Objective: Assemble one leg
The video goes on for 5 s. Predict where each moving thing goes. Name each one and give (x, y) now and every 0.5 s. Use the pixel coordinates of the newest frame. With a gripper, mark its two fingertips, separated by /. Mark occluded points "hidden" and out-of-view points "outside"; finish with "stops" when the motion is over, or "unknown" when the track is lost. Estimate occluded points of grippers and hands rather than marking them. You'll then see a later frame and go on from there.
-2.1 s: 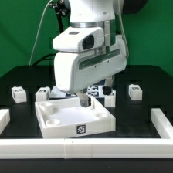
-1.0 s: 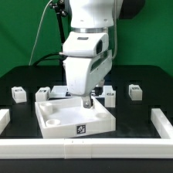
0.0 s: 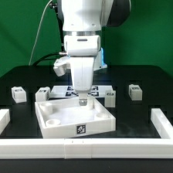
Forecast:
white square tabletop: (74, 116) (74, 116) (74, 116) (74, 116) (73, 117) (71, 118) (78, 119) (99, 123) (122, 126) (124, 126) (124, 126)
gripper: (83, 104)/(83, 95) (78, 104)/(76, 96) (77, 106)/(73, 97) (74, 111)/(70, 101) (73, 108)/(72, 104) (72, 106)/(72, 105) (79, 106)/(79, 106) (103, 111)/(103, 110) (125, 114)/(125, 113) (126, 114)/(126, 113) (127, 119)/(125, 108)

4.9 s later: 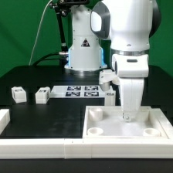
gripper: (127, 119)/(125, 109) (127, 119)/(125, 108) (128, 101)/(127, 92) (125, 93)/(128, 86) (119, 92)/(135, 86) (124, 89)/(146, 87) (125, 89)/(148, 87) (124, 86)/(146, 85) (123, 88)/(144, 88) (124, 90)/(145, 90) (123, 91)/(140, 91)

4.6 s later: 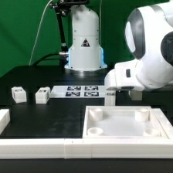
white table leg with tags: (135, 92) (134, 93) (133, 93) (132, 88) (133, 80) (136, 81) (138, 82) (140, 77) (141, 80) (143, 87) (146, 95)
gripper: (124, 91)/(144, 90) (123, 91)/(140, 91) (127, 91)/(136, 91) (127, 86)/(136, 86) (127, 79)/(137, 79) (129, 81)/(139, 80) (131, 82)/(141, 81) (134, 76)/(145, 74) (133, 77)/(144, 76) (135, 89)/(147, 88) (136, 94)/(148, 92)

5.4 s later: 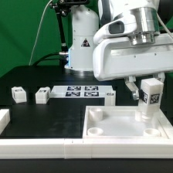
white table leg with tags: (150, 99) (156, 109) (155, 111) (155, 113) (154, 115) (154, 115) (154, 115) (154, 115) (153, 115) (153, 115) (152, 115)
gripper: (142, 99)/(155, 97) (147, 108)/(160, 106) (145, 114)/(158, 112) (146, 116)/(159, 113) (138, 117)/(167, 112) (139, 109)/(168, 105) (142, 110)/(170, 104) (137, 108)/(166, 101) (145, 106)/(158, 103) (144, 106)/(159, 104) (145, 105)/(160, 105)

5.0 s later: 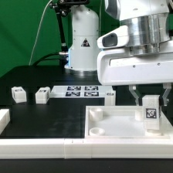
gripper: (145, 105)/(160, 105) (146, 105)/(160, 106) (140, 106)/(168, 107) (139, 109)/(170, 105) (137, 111)/(163, 105) (144, 110)/(156, 107) (142, 110)/(157, 109) (147, 109)/(160, 110) (148, 108)/(160, 111) (136, 108)/(170, 109) (140, 112)/(171, 108)

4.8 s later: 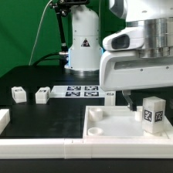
gripper: (136, 110)/(170, 108) (139, 113)/(168, 108) (147, 112)/(160, 110) (146, 111)/(161, 110) (145, 111)/(159, 112) (147, 110)/(158, 112) (141, 109)/outside (141, 110)/outside (144, 111)/(167, 109) (148, 111)/(162, 109) (147, 110)/(162, 111)

